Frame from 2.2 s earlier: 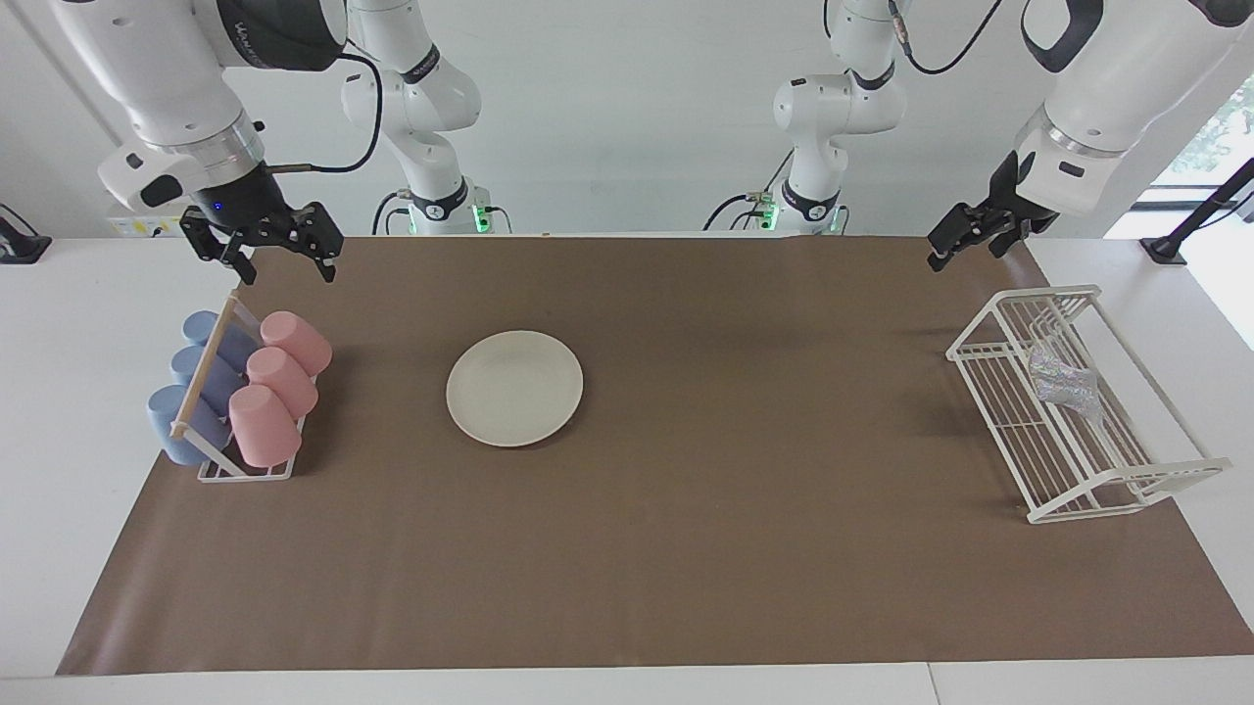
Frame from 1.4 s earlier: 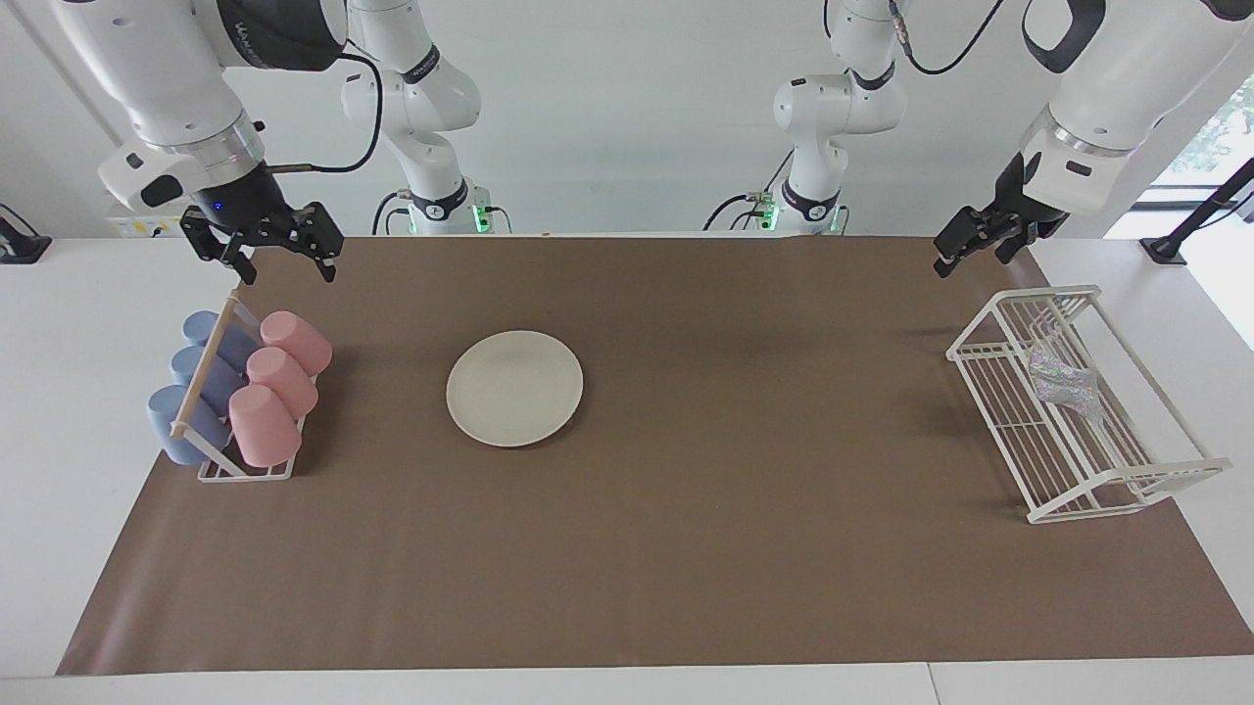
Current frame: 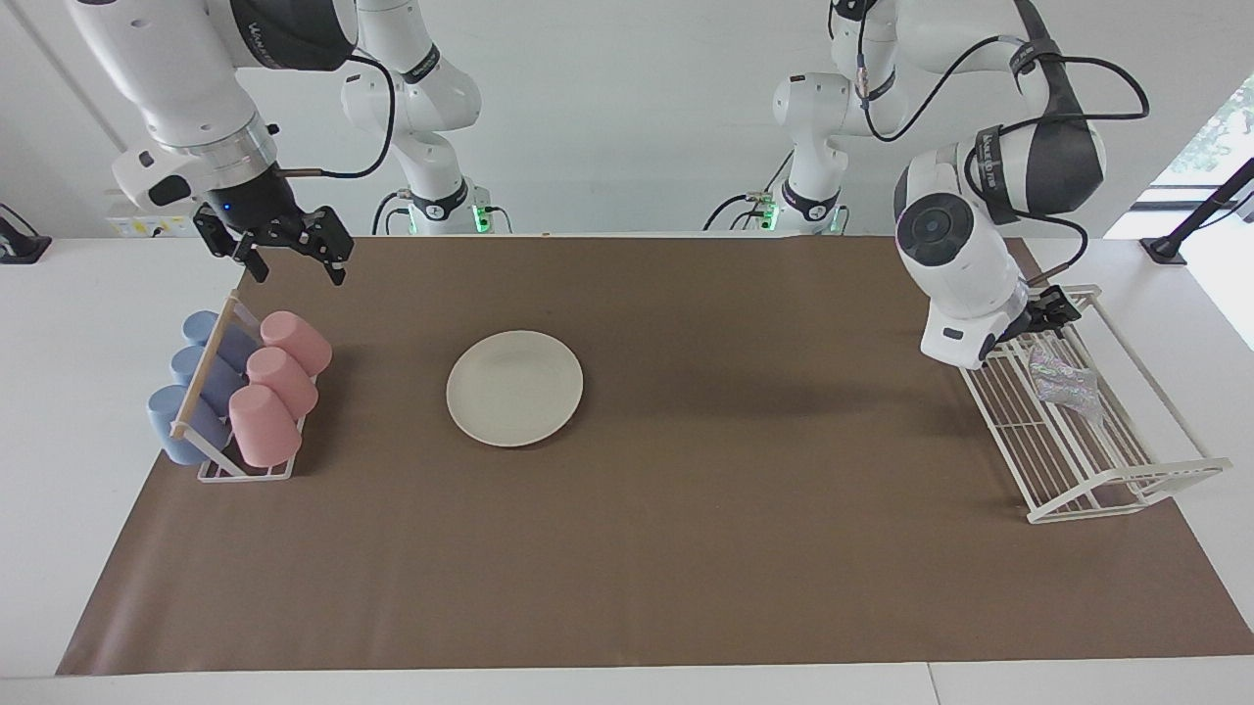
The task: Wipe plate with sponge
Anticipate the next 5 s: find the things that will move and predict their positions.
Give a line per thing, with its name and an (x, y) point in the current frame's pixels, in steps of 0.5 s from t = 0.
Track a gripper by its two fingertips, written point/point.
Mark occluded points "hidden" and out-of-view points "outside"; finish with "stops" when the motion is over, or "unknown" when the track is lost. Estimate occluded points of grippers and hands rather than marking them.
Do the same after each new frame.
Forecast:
silver mesh sponge: (1066, 382) (1066, 382) (1066, 384) (1071, 387) (1078, 388) (1034, 346) (920, 307) (813, 291) (710, 282) (664, 280) (646, 282)
robot's left gripper: (987, 359)/(1056, 332) (1008, 394)/(1074, 374) (1023, 395)/(1083, 377) (1042, 390)/(1073, 380) (1062, 385)/(1066, 383) (1019, 328)/(1024, 327) (933, 295)/(936, 295) (828, 283)/(830, 284) (725, 265)/(725, 267) (658, 264)/(659, 266) (661, 268)/(662, 270)
robot's right gripper: (267, 278)/(339, 281) (285, 276)/(355, 282) (307, 271)/(373, 285) (335, 263)/(390, 289) (412, 247)/(450, 285) (471, 242)/(491, 285) (509, 246)/(528, 286) (553, 247)/(576, 285) (569, 269)/(585, 313) (618, 237)/(642, 281) (631, 253)/(655, 295)

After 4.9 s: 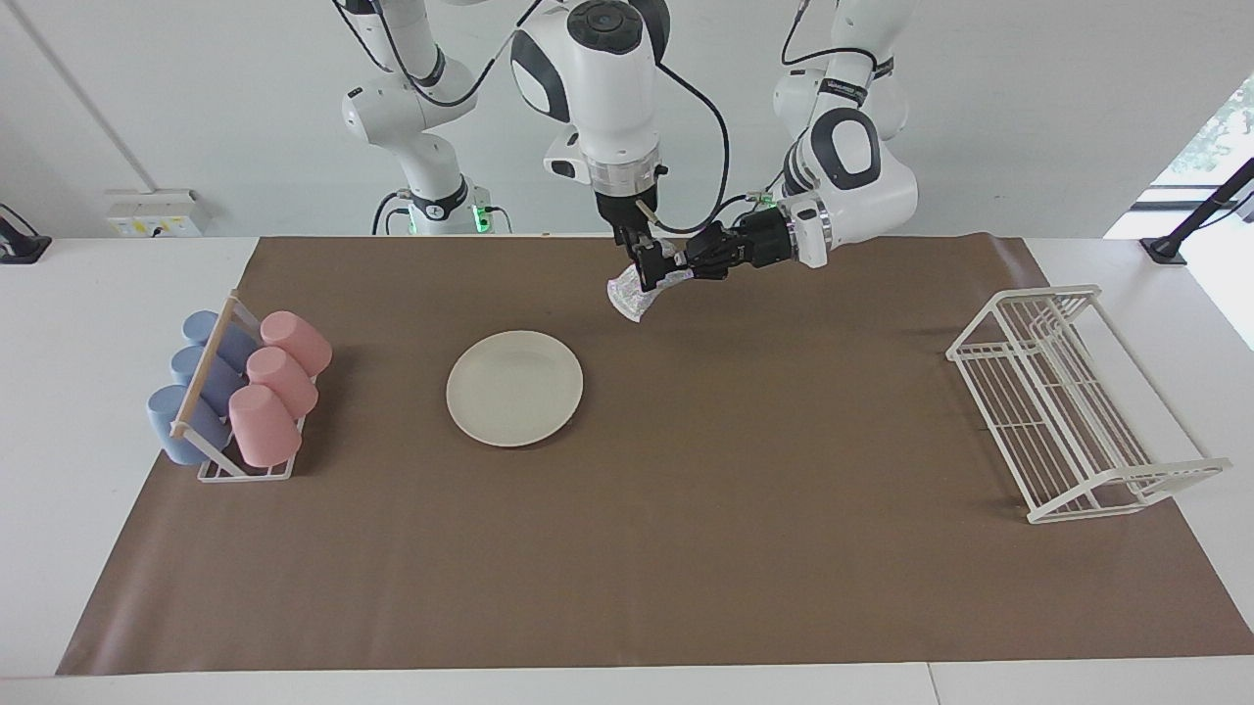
silver mesh sponge: (647, 282) (645, 282) (641, 282) (638, 281) (635, 280) (613, 307) (587, 340) (568, 369) (549, 384) (513, 395) (513, 394)
robot's left gripper: (661, 268)/(662, 270) (661, 268)/(662, 270) (660, 267)/(661, 269) (655, 265)/(656, 266) (660, 261)/(661, 270) (682, 247)/(682, 273) (699, 252)/(705, 275) (723, 255)/(736, 274) (786, 248)/(811, 265) (854, 260)/(900, 267) (919, 240)/(980, 238)
robot's right gripper: (625, 246)/(649, 289) (635, 255)/(660, 296) (630, 264)/(648, 295) (631, 280)/(636, 289) (631, 283)/(634, 288) (579, 312)/(584, 316) (563, 358)/(567, 361) (559, 380)/(562, 384) (548, 389)/(551, 393) (500, 405)/(503, 408) (499, 405)/(503, 408)

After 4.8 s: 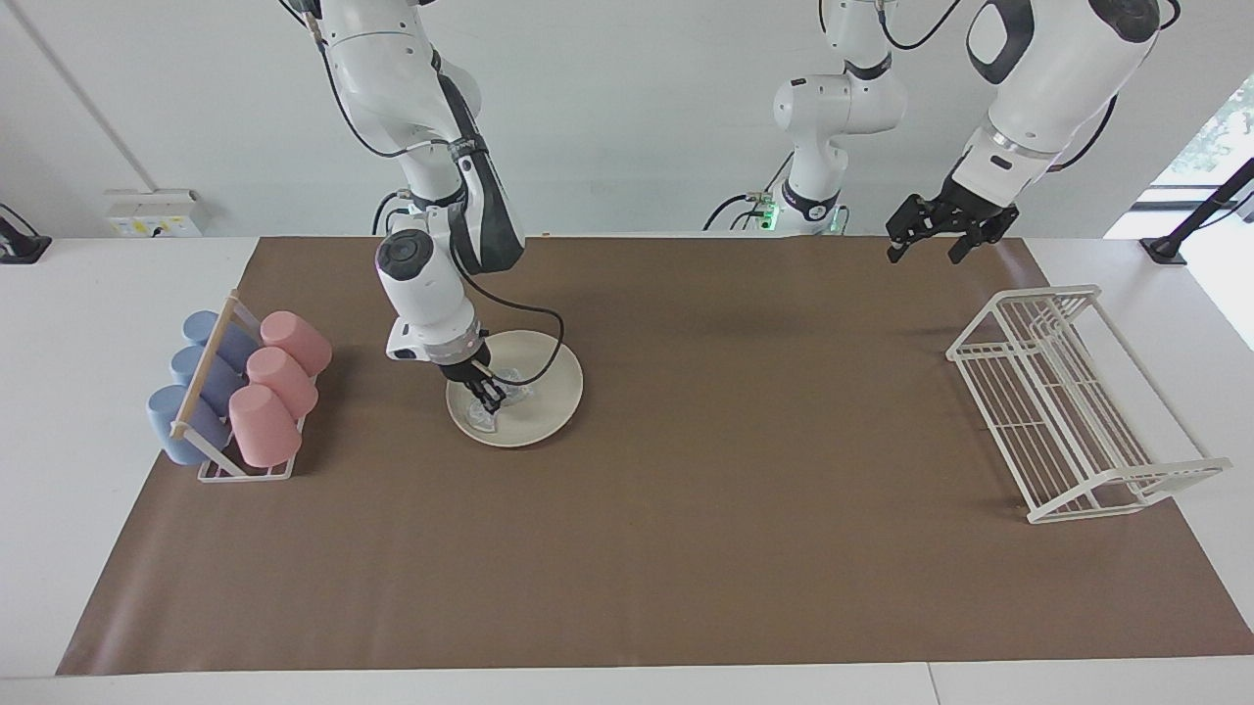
silver mesh sponge: (496, 400) (535, 386) (531, 386) (495, 396) (555, 375) (590, 351) (625, 327) (649, 313) (655, 311) stops
robot's left gripper: (897, 256)/(954, 257) (937, 229)/(1001, 226) (936, 241)/(1000, 237) (938, 241)/(1001, 237) (946, 217)/(1011, 213) (955, 173)/(1022, 171) (953, 172)/(1020, 169) (947, 160)/(1013, 157) (911, 150)/(967, 157) (823, 206)/(856, 226) (730, 252)/(747, 280)
robot's right gripper: (491, 407)/(494, 411) (541, 389)/(544, 393) (525, 395)/(529, 399) (482, 408)/(485, 412) (547, 384)/(550, 387) (547, 373)/(549, 377) (600, 337)/(601, 342) (645, 319)/(646, 324) (659, 312)/(660, 317) stops

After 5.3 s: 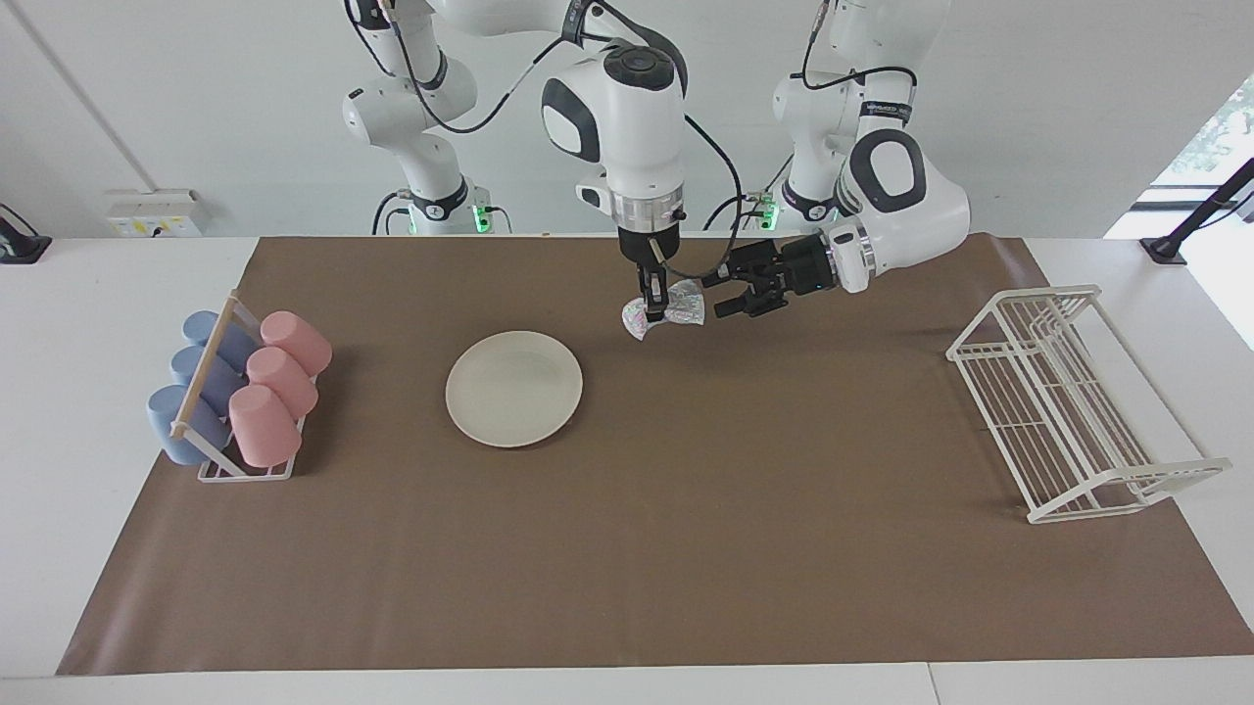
silver mesh sponge: (664, 309) (663, 309) (662, 309) (662, 309) (669, 311) (711, 314) (780, 306) (883, 297) (988, 306) (1075, 323) (1118, 371)
robot's left gripper: (706, 280)/(717, 310) (683, 278)/(693, 309) (676, 291)/(680, 301) (677, 294)/(677, 296) (681, 295)/(682, 297) (727, 300)/(728, 302) (790, 288)/(793, 289) (893, 272)/(897, 272) (985, 271)/(990, 270) (1060, 306)/(1065, 304) (1094, 360)/(1098, 358)
robot's right gripper: (654, 315)/(655, 320) (653, 316)/(654, 321) (653, 316)/(654, 321) (652, 314)/(654, 324) (643, 298)/(656, 339) (550, 332)/(588, 368) (416, 345)/(473, 366) (300, 327)/(367, 337) (306, 293)/(376, 296) (269, 294)/(342, 290) (269, 297)/(344, 289)

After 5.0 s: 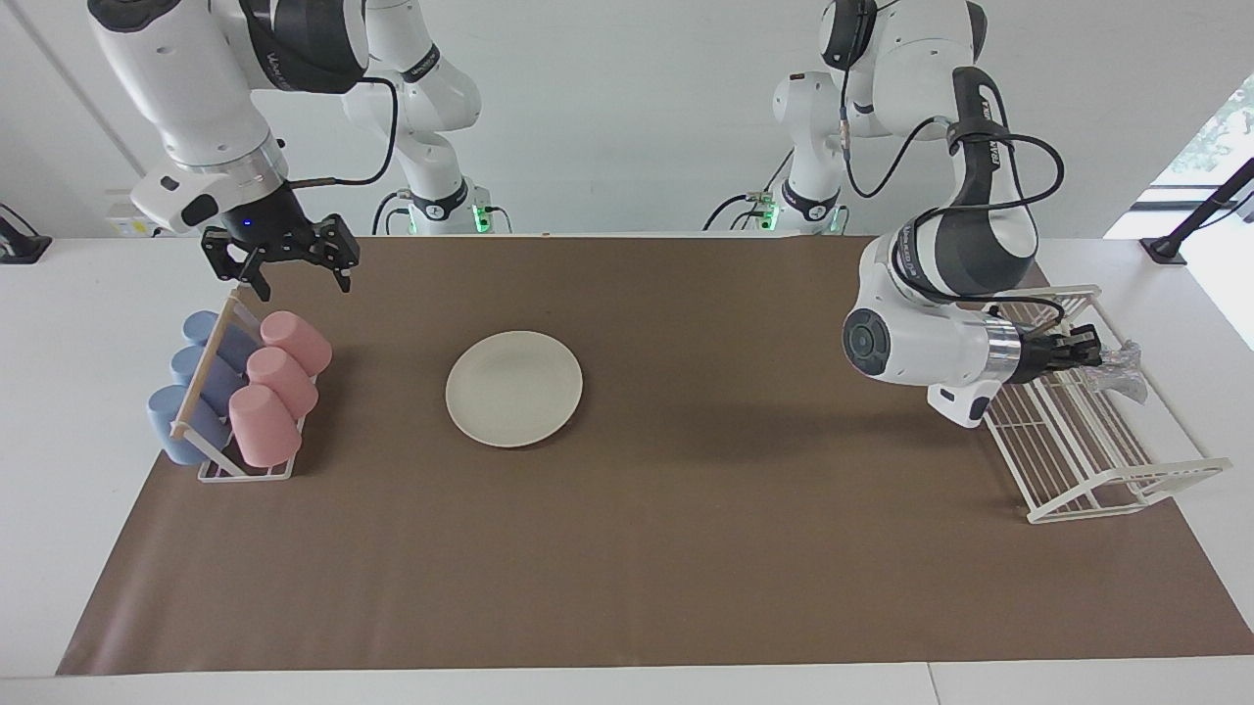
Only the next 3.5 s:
silver mesh sponge: (1119, 370) (1106, 398) (1093, 401) (1081, 403) stops
robot's left gripper: (1092, 359)/(1096, 357) (1081, 386)/(1085, 384) (1061, 392)/(1065, 390) (1040, 401)/(1074, 386) (1010, 405)/(1072, 379) (984, 368)/(1048, 334) (972, 297)/(1030, 272) (940, 250)/(995, 232)

